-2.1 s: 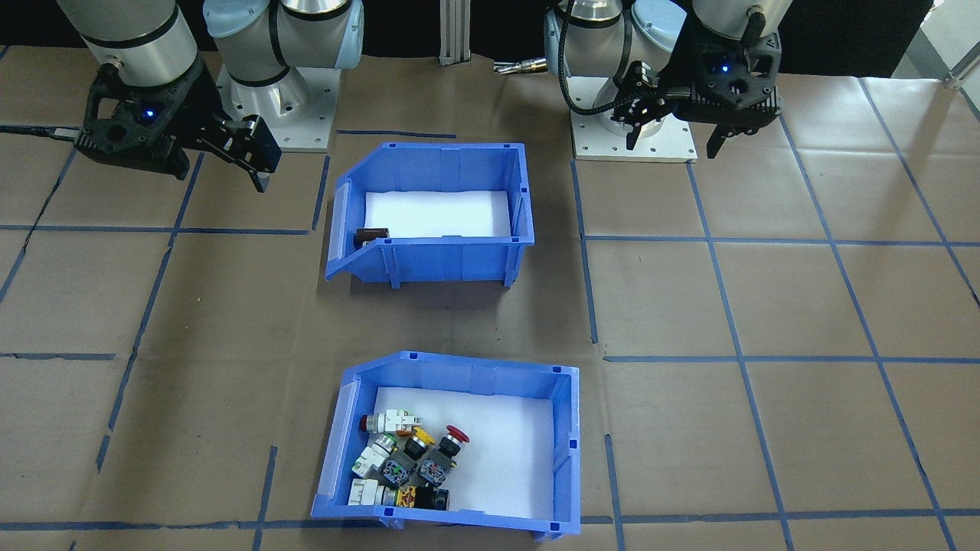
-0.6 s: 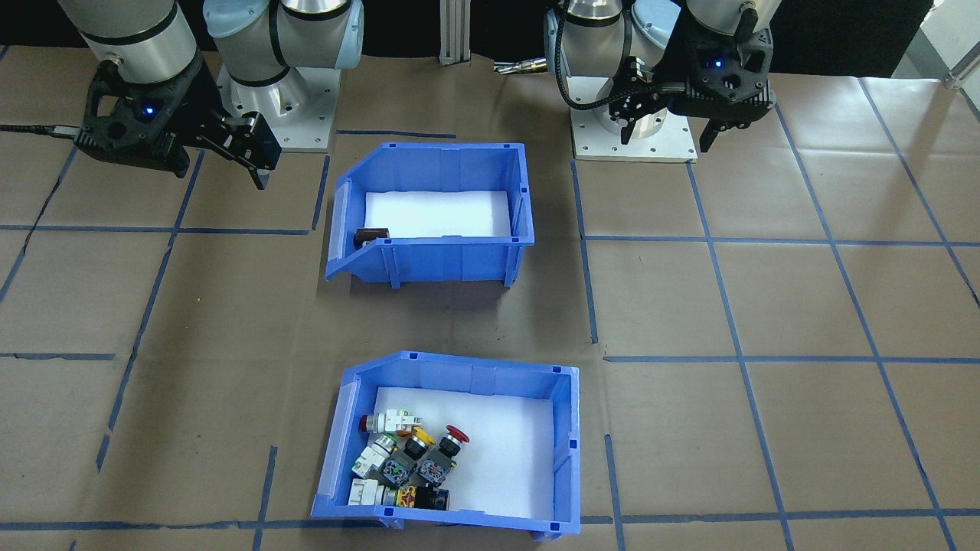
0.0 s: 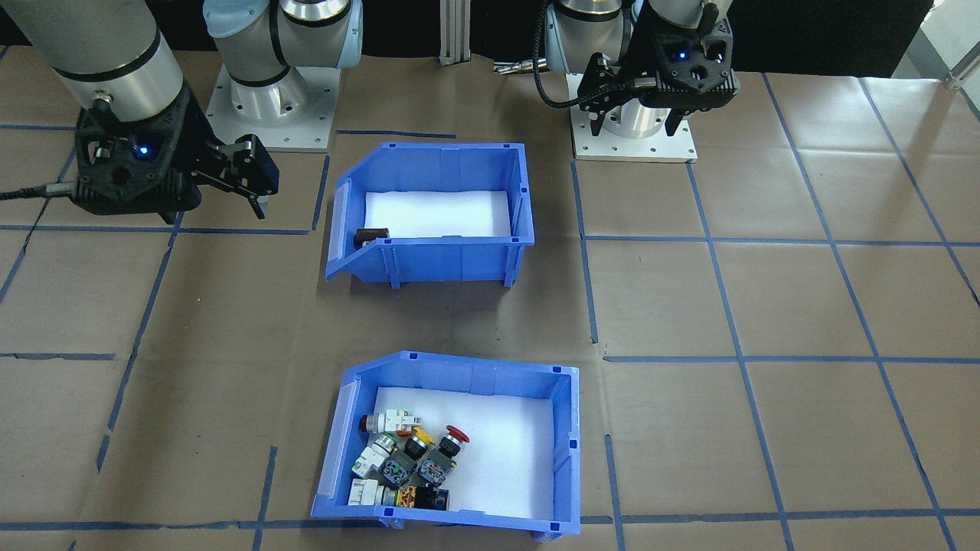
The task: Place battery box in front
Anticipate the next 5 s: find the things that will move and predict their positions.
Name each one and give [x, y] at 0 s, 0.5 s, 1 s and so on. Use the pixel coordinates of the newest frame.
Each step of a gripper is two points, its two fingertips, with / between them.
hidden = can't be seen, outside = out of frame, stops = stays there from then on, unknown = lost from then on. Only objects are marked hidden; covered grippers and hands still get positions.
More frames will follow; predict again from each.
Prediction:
blue bin with batteries: [432, 214] [432, 214] [432, 214] [432, 214] [432, 214] [432, 214] [432, 214] [433, 213] [436, 210] [443, 210] [472, 230]
blue bin with push buttons: [450, 442] [450, 442] [450, 442] [450, 442] [450, 442] [450, 449] [450, 456] [419, 461] [335, 461] [250, 455] [162, 419]
robot's left gripper: [665, 131]/[597, 132] [618, 103]/[565, 127] [559, 76]/[538, 119] [526, 92]/[521, 134] [491, 110]/[492, 149] [470, 117]/[472, 156] [462, 121]/[464, 160] [459, 129]/[461, 167] [458, 152]/[458, 160] [452, 158]/[452, 158] [483, 165]/[483, 165]
robot's right gripper: [262, 211]/[179, 216] [342, 243]/[269, 285] [433, 282]/[398, 346] [480, 315]/[473, 382] [481, 344]/[479, 407] [483, 376]/[482, 407] [477, 392]/[477, 393] [469, 393]/[469, 393] [416, 391]/[416, 391] [257, 372]/[257, 372] [87, 343]/[87, 343]

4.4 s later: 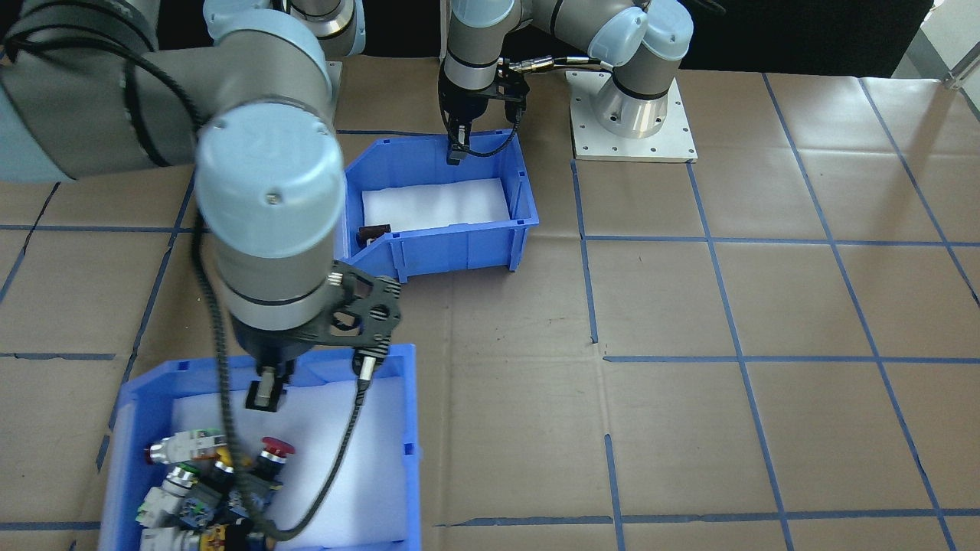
blue bin with batteries: [438, 207] [468, 227] [498, 247] [483, 308] [456, 381] [426, 415] [396, 443] [400, 445] [407, 445] stops
blue bin with push buttons: [263, 461] [175, 425] [88, 389] [85, 346] [106, 300] [117, 284] [126, 273] [137, 258] [147, 243] [179, 231] [240, 223]
robot's left gripper: [453, 158]/[453, 158] [474, 161]/[474, 161] [520, 188]/[520, 188] [514, 220]/[514, 220] [485, 298]/[485, 298] [422, 355]/[422, 355] [416, 342]/[420, 390] [436, 344]/[442, 398] [490, 296]/[493, 356] [577, 229]/[541, 273] [664, 224]/[594, 238]
robot's right gripper: [286, 376]/[286, 376] [106, 350]/[106, 350] [52, 304]/[52, 304] [100, 266]/[100, 266] [125, 233]/[125, 233] [129, 226]/[129, 226] [139, 213]/[139, 213] [150, 200]/[150, 200] [158, 189]/[158, 189] [194, 173]/[194, 173] [254, 168]/[254, 168]

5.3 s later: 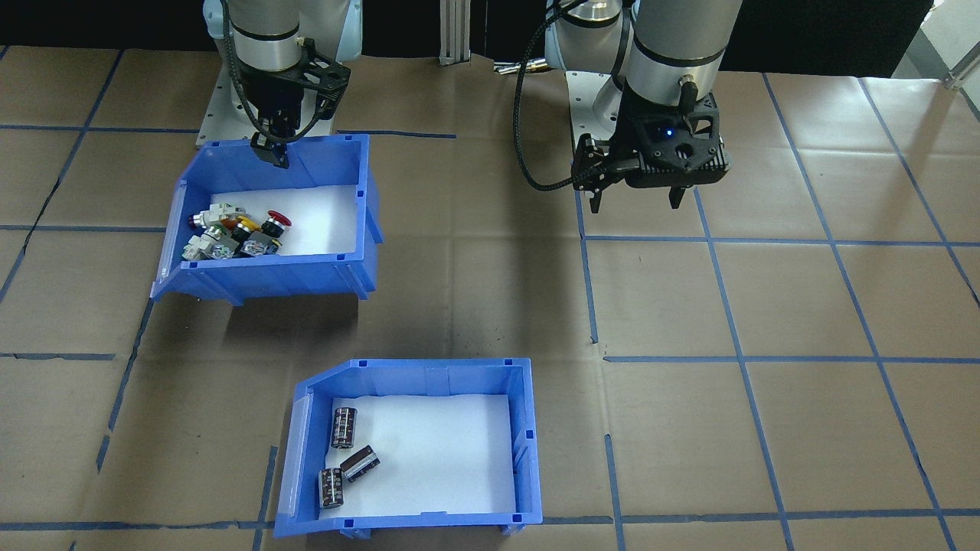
blue bin with push buttons: [271, 219] [315, 232] [358, 243] [373, 245] [388, 246] [398, 247] stops
robot's left gripper: [668, 206]/[595, 211] [655, 190]/[583, 180] [665, 191]/[594, 180] [687, 193]/[618, 186] [702, 194]/[633, 189] [708, 198]/[638, 195] [708, 199]/[638, 195] [710, 209]/[639, 205] stops
robot's right gripper: [282, 165]/[282, 165] [327, 172]/[327, 172] [378, 190]/[378, 190] [412, 195]/[412, 195] [416, 195]/[416, 195] [418, 172]/[408, 208] [416, 166]/[403, 201] [367, 147]/[335, 182] [295, 159]/[232, 188] [274, 183]/[194, 192] [277, 200]/[199, 195]

